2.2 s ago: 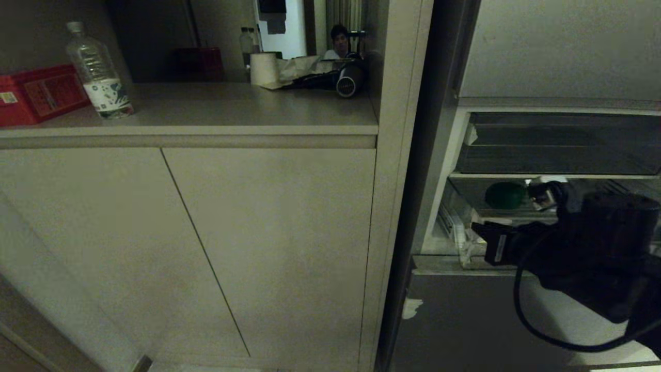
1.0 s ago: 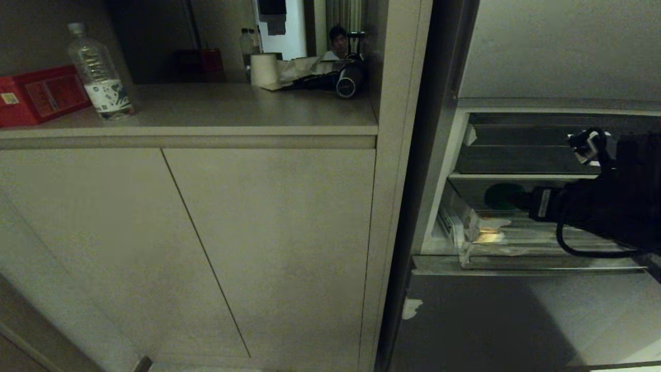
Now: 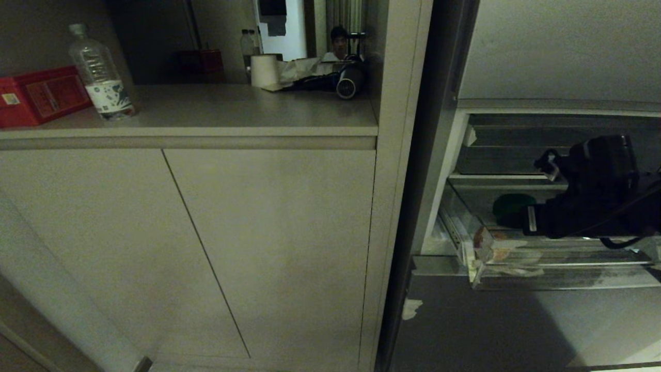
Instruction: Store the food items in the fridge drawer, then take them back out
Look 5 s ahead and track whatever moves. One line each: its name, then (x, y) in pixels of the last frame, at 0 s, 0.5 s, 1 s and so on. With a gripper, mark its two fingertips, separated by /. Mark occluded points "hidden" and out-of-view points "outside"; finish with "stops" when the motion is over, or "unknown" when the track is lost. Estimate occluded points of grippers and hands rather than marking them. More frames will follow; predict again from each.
clear plastic fridge drawer: (573, 234) (578, 239) (581, 244) (582, 246) (591, 256) stops
green bell pepper: (514, 209) (521, 215) (525, 219) (527, 220) (537, 231) stops
brown potato: (491, 245) (496, 253) (501, 259) (502, 261) (512, 276) stops
black robot gripper: (505, 220)/(507, 217) (516, 230)/(518, 226) (527, 237)/(529, 233) (535, 240)/(537, 237) (542, 255)/(544, 252) (537, 235)/(539, 231) (514, 224)/(517, 219) (513, 224)/(517, 220) (509, 225)/(518, 222) (505, 224)/(527, 221) (509, 227)/(534, 225)

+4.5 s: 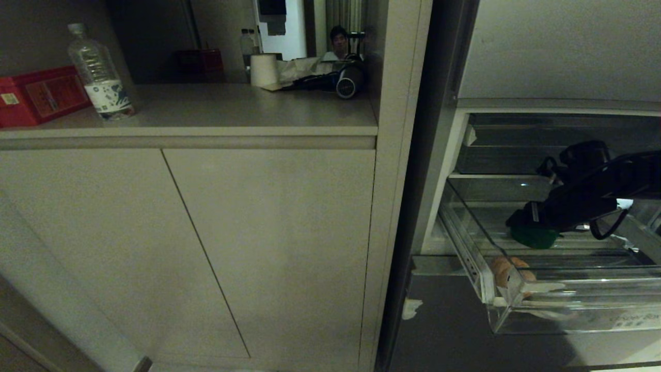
clear plastic fridge drawer: (591, 256) (591, 256) (591, 256) (591, 256) (584, 255) (532, 245) (465, 238) (385, 233) (305, 228) (284, 226) (284, 226)
green bell pepper: (534, 229) (538, 230) (542, 227) (568, 221) (620, 227) hidden hidden hidden hidden hidden hidden
brown potato: (512, 276) (512, 276) (512, 276) (512, 276) (508, 275) (471, 265) (417, 261) (345, 261) (274, 261) (255, 261) (255, 261)
black robot gripper: (505, 224)/(528, 221) (509, 227)/(535, 226) (512, 225)/(539, 224) (536, 217)/(565, 216) (579, 220)/(613, 221) outside outside outside outside outside outside

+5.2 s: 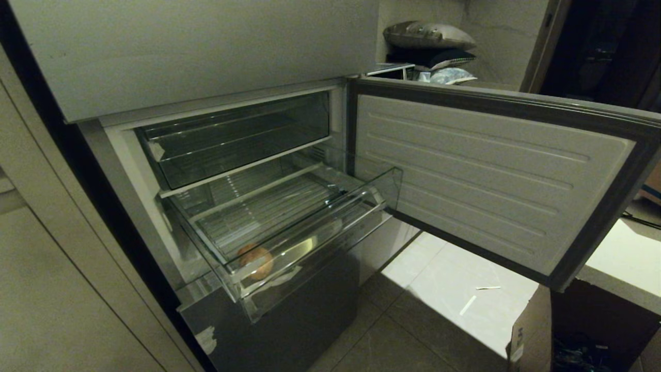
clear plastic fridge drawer: (284, 226) (284, 226) (284, 226) (284, 226) (284, 226) (284, 226) (284, 226) (326, 227) (374, 227) (423, 228) (480, 239)
brown potato: (255, 261) (255, 261) (255, 261) (255, 261) (255, 261) (255, 261) (255, 261) (293, 258) (336, 253) (380, 250) (428, 260)

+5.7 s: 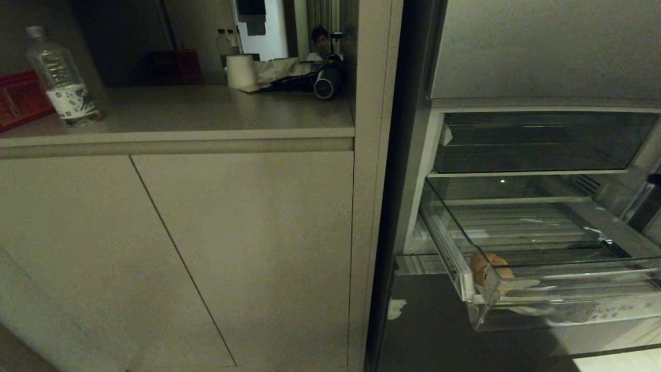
black robot gripper: outside outside outside (497, 220)/(502, 222) (495, 236)/(504, 238) (490, 243)/(513, 245) (485, 254)/(516, 256) (479, 261)/(513, 265) (478, 268)/(515, 271) (478, 273)/(519, 277) (477, 275)/(518, 277)

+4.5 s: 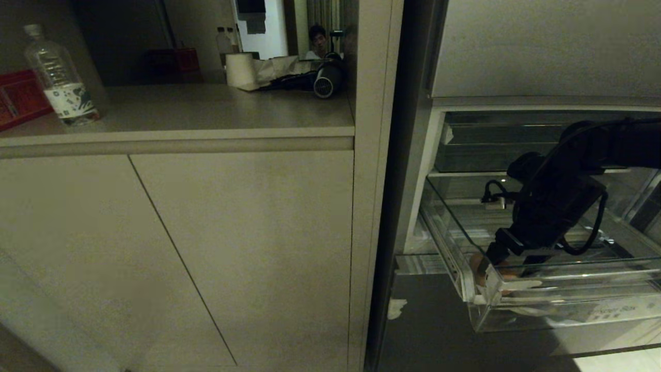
brown potato: (493, 273) (493, 273) (494, 272) (500, 268) (513, 260) (542, 239) (581, 226) (634, 230) hidden hidden hidden
black robot gripper: (478, 274)/(519, 277) (477, 275)/(518, 277) (477, 275)/(517, 277) (486, 270)/(518, 270) (498, 262)/(526, 260) (521, 246)/(553, 241) (557, 232)/(589, 229) (601, 234)/(636, 230) outside outside outside

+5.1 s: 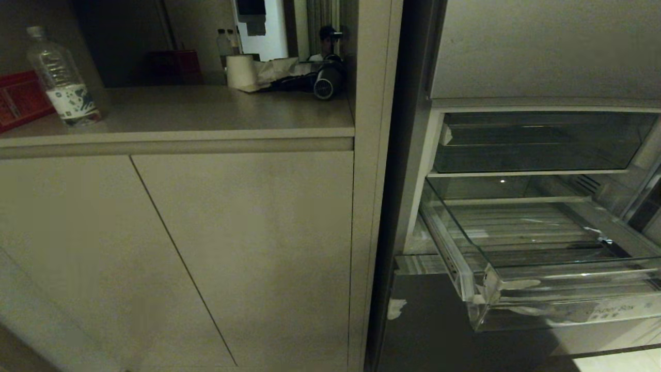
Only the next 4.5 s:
clear plastic fridge drawer: (557, 253) (474, 239) (390, 225) (307, 223) stops

